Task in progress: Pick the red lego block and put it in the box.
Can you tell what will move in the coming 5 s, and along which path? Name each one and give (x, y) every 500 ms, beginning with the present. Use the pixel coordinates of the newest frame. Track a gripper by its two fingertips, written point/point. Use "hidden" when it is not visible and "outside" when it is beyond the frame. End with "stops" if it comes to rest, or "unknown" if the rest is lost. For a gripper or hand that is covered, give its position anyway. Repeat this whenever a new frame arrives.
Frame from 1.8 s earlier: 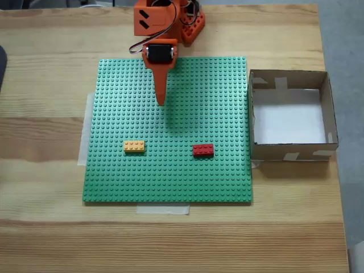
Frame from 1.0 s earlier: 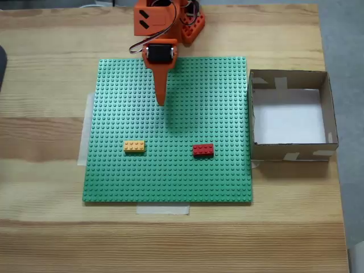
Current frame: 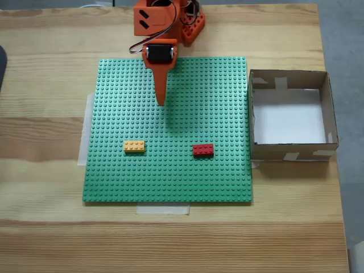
orange robot gripper: (161, 105)/(162, 103) (161, 105)/(162, 103) (161, 105)/(162, 103) (161, 105)/(162, 103) (161, 105)/(162, 103) (161, 105)/(162, 103) (161, 105)/(162, 103) (161, 105)/(162, 103) (160, 105)/(161, 103) (156, 93)/(157, 92) (156, 106)/(156, 104)

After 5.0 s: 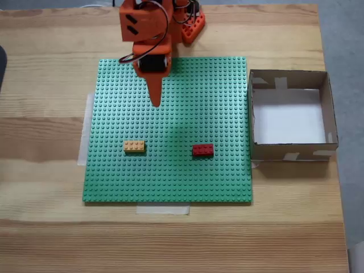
orange robot gripper: (156, 106)/(156, 104) (171, 126)/(170, 119) (185, 145)/(184, 134) (194, 151)/(192, 137) (201, 153)/(198, 137) (207, 154)/(203, 138) (207, 156)/(203, 141) (206, 158)/(202, 143) (205, 158)/(202, 144) (204, 158)/(201, 144) (203, 155)/(201, 144)

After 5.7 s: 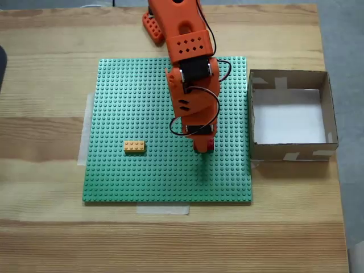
red lego block: (204, 145) (202, 136) (201, 127) (223, 104) (259, 79) (275, 78) (273, 93) (270, 105) (270, 110) (273, 114) (270, 120)
orange robot gripper: (202, 152)/(201, 143) (200, 143)/(199, 134) (198, 134)/(197, 125) (222, 111)/(220, 103) (260, 87)/(255, 79) (277, 86)/(272, 78) (276, 100)/(270, 92) (273, 112)/(268, 104) (273, 117)/(268, 109) (276, 121)/(271, 113) (274, 127)/(268, 119)

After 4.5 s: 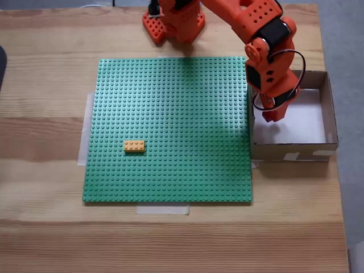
red lego block: (273, 114) (270, 120) (263, 130) (261, 135) (252, 130) (255, 130) stops
open cardboard box: (292, 115) (292, 115) (287, 113) (282, 111) (267, 108) (283, 114) (291, 118) stops
orange robot gripper: (276, 121)/(271, 113) (274, 127)/(268, 119) (266, 137)/(261, 129) (265, 142)/(260, 133) (257, 143)/(249, 132) (266, 141)/(255, 129) (300, 135)/(287, 123) (282, 111)/(271, 103) (196, 121)/(193, 114) (171, 107)/(171, 102) (169, 102)/(169, 98)

